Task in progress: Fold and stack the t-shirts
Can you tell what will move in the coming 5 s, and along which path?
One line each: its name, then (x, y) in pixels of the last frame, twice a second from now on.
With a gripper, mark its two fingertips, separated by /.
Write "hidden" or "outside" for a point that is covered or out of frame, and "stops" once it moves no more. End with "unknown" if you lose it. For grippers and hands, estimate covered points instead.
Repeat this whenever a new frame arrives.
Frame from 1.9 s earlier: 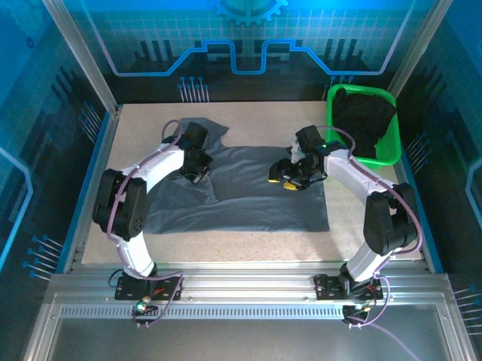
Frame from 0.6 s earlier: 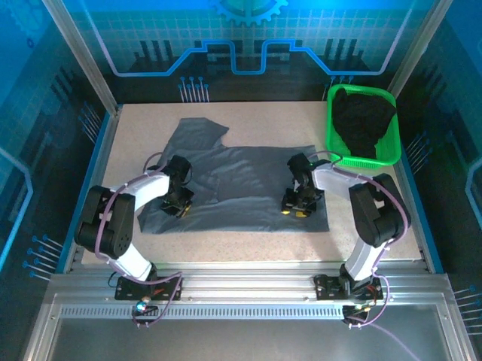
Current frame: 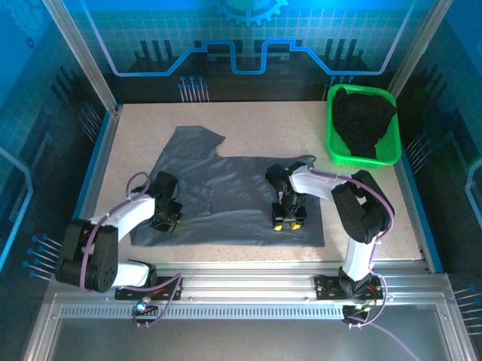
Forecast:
gray t-shirt: (224, 196) (219, 200) (219, 200) (219, 200) (219, 200) (219, 200) (219, 200) (219, 200) (223, 208) (224, 214) (224, 219)
robot's left gripper: (174, 227)/(176, 223) (163, 188)/(169, 179) (159, 149)/(165, 138) (161, 140)/(168, 129) (161, 130)/(167, 119) (170, 138)/(177, 130) (170, 138)/(170, 138) (162, 135)/(162, 134) (149, 166)/(149, 166) (133, 208)/(133, 208) (133, 219)/(133, 219)
robot's right gripper: (280, 229)/(292, 228) (273, 189)/(288, 190) (292, 158)/(306, 159) (296, 157)/(301, 158) (297, 157)/(297, 157) (297, 157)/(297, 158) (296, 157)/(297, 157) (298, 153)/(298, 153) (301, 163)/(302, 163) (303, 185)/(303, 185) (310, 193)/(310, 193)

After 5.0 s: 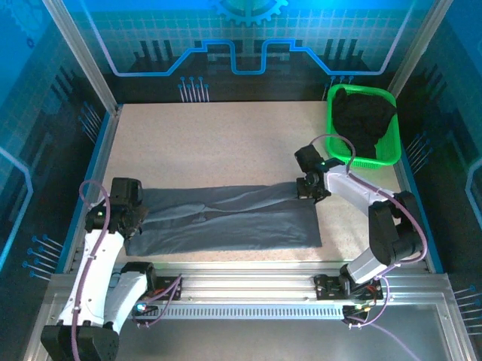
gray t-shirt: (224, 219) (224, 220) (224, 220) (224, 220) (224, 217) (224, 199) (224, 186) stops
robot's left gripper: (133, 219)/(133, 219) (128, 223)/(128, 223) (129, 226)/(129, 226) (130, 232)/(137, 222) (156, 200)/(159, 195) (153, 204)/(154, 201) (148, 179)/(151, 173) (163, 185)/(170, 175) (174, 176)/(184, 169) (181, 178)/(188, 175) (182, 178)/(182, 178)
robot's right gripper: (310, 193)/(310, 193) (313, 199)/(314, 199) (314, 205)/(317, 205) (311, 201)/(318, 201) (302, 197)/(305, 198) (303, 190)/(307, 191) (298, 164)/(303, 165) (302, 184)/(307, 185) (304, 187)/(310, 188) stops

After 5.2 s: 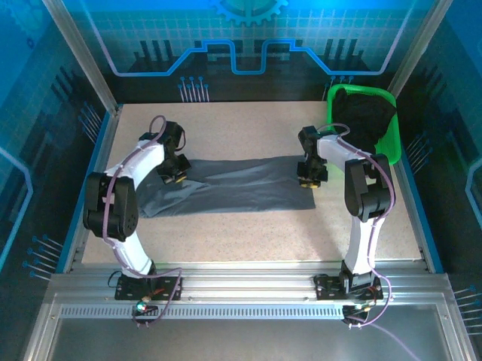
robot's left gripper: (181, 179)/(181, 179) (191, 202)/(191, 202) (195, 214)/(201, 207) (183, 190)/(186, 186) (174, 224)/(177, 221) (151, 207)/(155, 199) (142, 198)/(146, 191) (145, 203)/(150, 196) (148, 197)/(148, 196) (141, 185)/(142, 185) (136, 172)/(137, 172)
robot's right gripper: (305, 186)/(311, 186) (307, 182)/(312, 182) (305, 179)/(311, 180) (298, 180)/(304, 181) (295, 178)/(301, 179) (280, 171)/(286, 172) (265, 172)/(274, 175) (264, 176)/(273, 179) (264, 177)/(273, 180) (265, 176)/(274, 179) (268, 176)/(277, 179)

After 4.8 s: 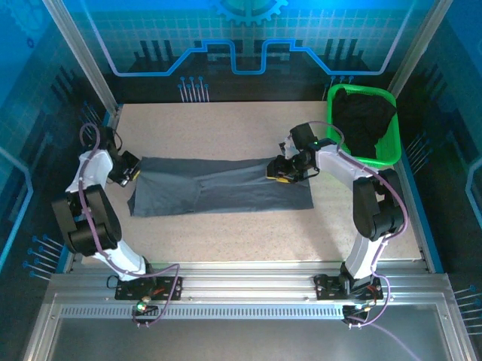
gray t-shirt: (221, 186) (221, 186) (221, 186) (221, 186) (224, 182) (244, 176) (254, 176) (254, 175) (254, 175) (252, 177) (249, 171)
robot's left gripper: (136, 174)/(136, 174) (137, 169)/(137, 169) (140, 167)/(140, 167) (140, 171)/(145, 164) (174, 194)/(176, 190) (208, 142)/(211, 138) (231, 130)/(237, 121) (225, 195)/(234, 186) (238, 243)/(245, 238) (239, 242)/(240, 242) (231, 233)/(231, 233)
robot's right gripper: (268, 176)/(277, 179) (272, 180)/(281, 182) (276, 178)/(285, 180) (289, 162)/(295, 162) (289, 173)/(295, 173) (290, 212)/(296, 213) (273, 214)/(282, 218) (291, 212)/(304, 215) (287, 227)/(300, 228) (290, 234)/(291, 234) (282, 230)/(283, 230)

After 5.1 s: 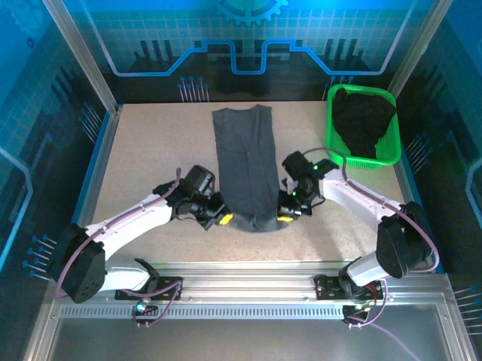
gray t-shirt: (248, 170) (247, 155) (246, 152) (246, 152) (245, 147) (244, 135) (247, 167) (248, 166) (249, 165) stops
robot's left gripper: (230, 218)/(230, 218) (224, 162)/(224, 162) (216, 159)/(222, 149) (222, 202)/(227, 191) (226, 194)/(226, 194) (222, 129)/(222, 129) (222, 209)/(222, 209) (220, 217)/(220, 217) (221, 144)/(222, 142) (224, 160)/(230, 149) (260, 194)/(265, 178)
robot's right gripper: (280, 219)/(281, 219) (271, 158)/(272, 158) (271, 150)/(284, 155) (272, 186)/(285, 191) (272, 187)/(275, 188) (274, 139)/(274, 139) (278, 203)/(279, 203) (280, 215)/(280, 215) (275, 146)/(275, 146) (280, 144)/(292, 152) (294, 169)/(306, 178)

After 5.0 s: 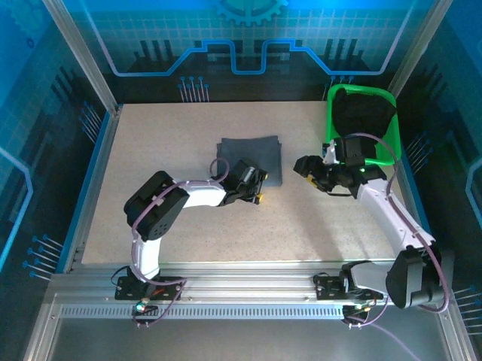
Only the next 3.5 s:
gray t-shirt: (249, 162) (240, 154) (161, 128) (154, 123) (149, 120) stops
robot's left gripper: (261, 194)/(265, 178) (257, 171)/(257, 171) (178, 135)/(178, 134) (162, 131)/(162, 131) (157, 147)/(168, 127) (140, 168)/(160, 149) (142, 193)/(168, 186) (148, 175)/(173, 171)
robot's right gripper: (295, 169)/(306, 178) (298, 171)/(309, 180) (292, 173)/(303, 182) (284, 163)/(295, 170) (281, 141)/(298, 153) (314, 116)/(338, 126) (321, 180)/(348, 182) (314, 172)/(339, 170)

